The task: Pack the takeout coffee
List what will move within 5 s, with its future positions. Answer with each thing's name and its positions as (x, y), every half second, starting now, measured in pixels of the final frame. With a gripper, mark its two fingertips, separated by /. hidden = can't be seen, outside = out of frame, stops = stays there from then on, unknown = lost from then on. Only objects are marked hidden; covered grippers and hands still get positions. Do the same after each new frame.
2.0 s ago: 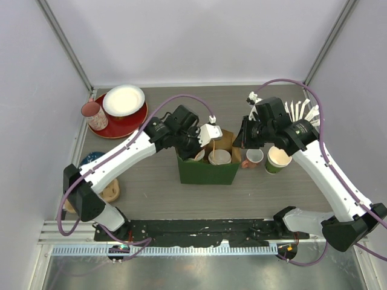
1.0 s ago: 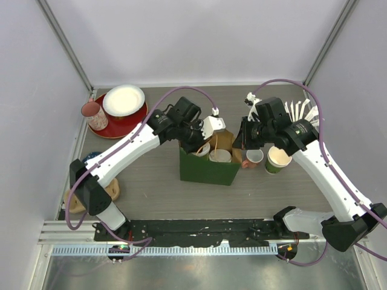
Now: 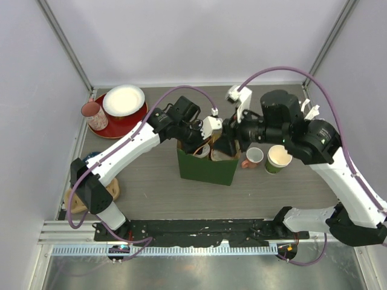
green paper bag: (209, 157) (209, 157) (209, 157) (209, 158) (207, 157) (205, 158) (205, 158) (204, 159) (201, 157) (196, 152) (194, 151)
white-lidded coffee cup: (200, 150) hidden hidden hidden hidden hidden hidden (188, 164) (185, 163) (180, 159) (179, 159)
robot's left gripper: (201, 152)/(201, 152) (201, 152)/(201, 152) (201, 152)/(201, 152) (200, 151)/(200, 151) (195, 160)/(195, 160) (194, 162)/(194, 162) (192, 160)/(193, 164) (192, 152)/(193, 161) (190, 141)/(193, 154) (179, 136)/(185, 150) (180, 138)/(186, 153)
robot's right gripper: (212, 145)/(221, 135) (195, 171)/(199, 159) (198, 169)/(201, 157) (200, 169)/(200, 169) (199, 174)/(199, 174) stops

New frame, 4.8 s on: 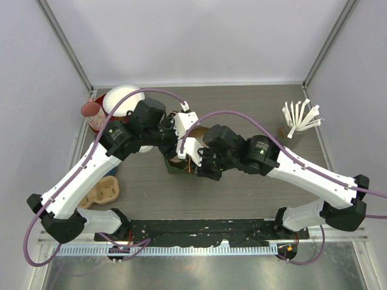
green paper bag: (193, 149) (194, 155) (194, 161) (195, 165) (197, 167) (197, 169) (195, 174) (195, 178) (195, 178) (196, 176) (197, 174)
white-lidded coffee cup: (178, 157) (179, 162) (179, 167) (180, 172) hidden hidden (181, 175) stops
robot's left gripper: (178, 135)/(185, 150) (182, 141)/(187, 156) (185, 145)/(190, 159) (185, 154)/(188, 167) (185, 161)/(186, 176) (184, 164)/(184, 177) (183, 159)/(185, 169) (181, 152)/(184, 163) (174, 146)/(179, 159) (164, 134)/(175, 147) (165, 137)/(176, 148)
robot's right gripper: (198, 174)/(198, 174) (195, 174)/(196, 174) (194, 174)/(194, 174) (196, 178)/(196, 177) (197, 182)/(197, 181) (196, 183)/(196, 183) (189, 181)/(189, 181) (188, 179)/(188, 179) (189, 173)/(189, 173) (191, 176)/(191, 175) (191, 180)/(192, 175)

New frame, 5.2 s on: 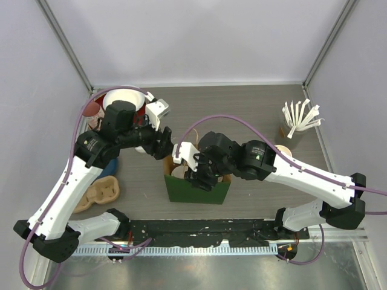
white wrapped straw: (299, 120) (299, 120) (299, 120) (299, 120) (299, 120) hidden hidden (294, 117) (303, 97) (274, 81) hidden
white wrapped straw: (301, 123) (301, 123) (301, 123) (301, 123) (301, 123) (301, 123) (299, 126) (295, 136) stops
robot's left gripper: (165, 137)/(176, 148) (166, 136)/(177, 147) (163, 133)/(174, 144) (153, 127)/(166, 136) (150, 125)/(163, 134) (149, 126)/(163, 135) (149, 127)/(163, 135) (150, 127)/(163, 136) (150, 127)/(164, 136) (155, 104)/(168, 114) (180, 86)/(189, 110)
robot's right gripper: (193, 186)/(195, 174) (191, 195)/(194, 171) (182, 196)/(183, 168) (216, 85)/(235, 83) (280, 99)/(299, 109) (288, 122)/(303, 126) (291, 124)/(294, 125) (301, 118)/(301, 118) (300, 102)/(300, 102) (285, 79)/(286, 79) (208, 108)/(209, 108)

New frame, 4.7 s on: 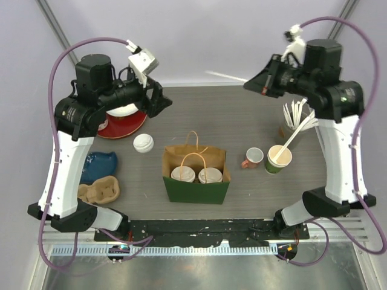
white wrapped straw: (241, 80) hidden hidden (173, 108) (175, 120) (174, 131) (181, 155) (186, 153) stops
robot's left gripper: (159, 85)/(173, 101) (183, 96)/(190, 117) (187, 110)/(188, 114) (174, 97)/(175, 97) (187, 116)/(187, 116) (182, 125)/(182, 125) (180, 129)/(185, 140) (170, 114)/(178, 125) (169, 120)/(178, 130) (170, 120)/(179, 130) (171, 117)/(179, 127)
robot's right gripper: (245, 86)/(245, 86) (203, 108)/(203, 108) (198, 111)/(198, 111) (219, 80)/(229, 86) (232, 86)/(244, 92) (233, 88)/(246, 96) (257, 95)/(276, 107) (291, 123)/(299, 130) (289, 139)/(297, 149) (287, 137)/(295, 145) (289, 137)/(294, 142)

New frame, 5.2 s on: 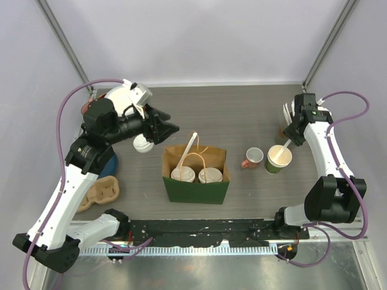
white wrapped straw: (296, 134) (297, 133) (297, 133) (293, 126) (275, 96) (219, 117) (212, 137) (215, 146) (219, 154) stops
robot's left gripper: (170, 116)/(179, 126) (170, 116)/(179, 126) (171, 114)/(179, 124) (169, 113)/(179, 123) (153, 112)/(166, 120) (144, 110)/(158, 116) (145, 111)/(159, 117) (146, 112)/(160, 118) (146, 111)/(159, 117) (139, 109)/(154, 115) (109, 118)/(133, 119)
robot's right gripper: (289, 138)/(294, 143) (290, 141)/(291, 142) (293, 137)/(295, 138) (295, 131)/(296, 132) (275, 94)/(276, 94) (211, 124)/(212, 123) (210, 138)/(211, 137) (211, 148)/(218, 142) (223, 142)/(240, 133) (237, 111)/(261, 113) (256, 74)/(280, 84)

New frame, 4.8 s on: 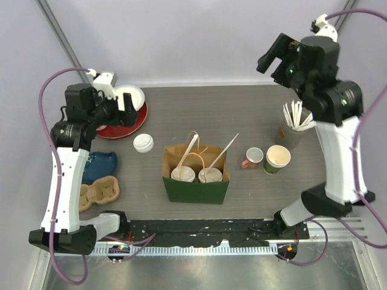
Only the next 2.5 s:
robot's left gripper: (116, 111)/(138, 114) (107, 123)/(131, 123) (108, 129)/(131, 128) (116, 144)/(137, 143) (116, 149)/(136, 147) (114, 149)/(134, 146)
robot's right gripper: (258, 61)/(284, 73) (256, 90)/(280, 97) (258, 101)/(281, 105) (248, 110)/(269, 110) (246, 118)/(266, 117) (246, 115)/(266, 114)

